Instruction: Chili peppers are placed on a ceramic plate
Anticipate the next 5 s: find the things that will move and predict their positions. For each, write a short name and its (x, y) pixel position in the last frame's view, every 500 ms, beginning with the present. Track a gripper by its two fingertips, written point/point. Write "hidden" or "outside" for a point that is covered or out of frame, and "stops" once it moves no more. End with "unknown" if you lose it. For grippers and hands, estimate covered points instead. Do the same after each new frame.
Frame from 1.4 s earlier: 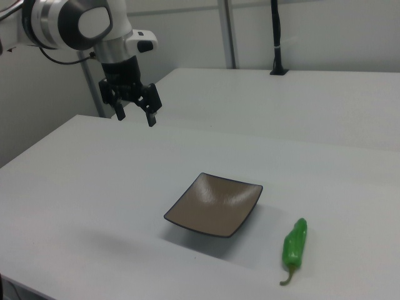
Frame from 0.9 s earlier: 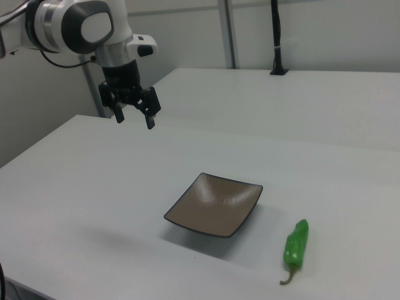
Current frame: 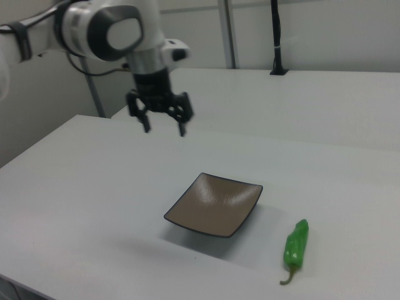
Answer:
green chili pepper: (296, 249) (296, 249) (296, 249) (296, 249) (296, 249) (296, 249) (291, 238) (285, 221) (269, 199) (230, 162) (216, 168)
gripper: (184, 135)/(151, 132) (247, 163)/(214, 154) (288, 195)/(251, 185) (313, 212)/(275, 203) (317, 236)/(282, 226) (317, 250)/(282, 240) (310, 253)/(285, 247) (305, 246)/(291, 243) (281, 202)/(266, 200) (238, 166)/(224, 164) (209, 155)/(196, 153)

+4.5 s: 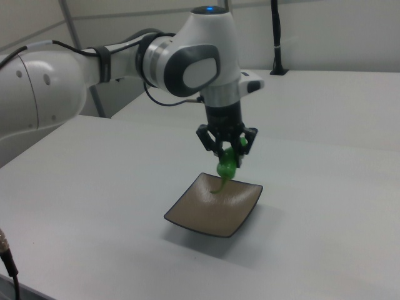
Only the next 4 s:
green chili pepper: (230, 162) (217, 168) (203, 174) (204, 184) (208, 195) (213, 200) (218, 203) (223, 206) (224, 207)
gripper: (239, 166)/(224, 164) (209, 155)/(196, 153) (209, 175)/(196, 172) (214, 190)/(202, 187) (216, 200)/(204, 197) (219, 206)/(207, 203) (227, 203)/(200, 197) (208, 160)/(181, 154) (155, 126)/(127, 121)

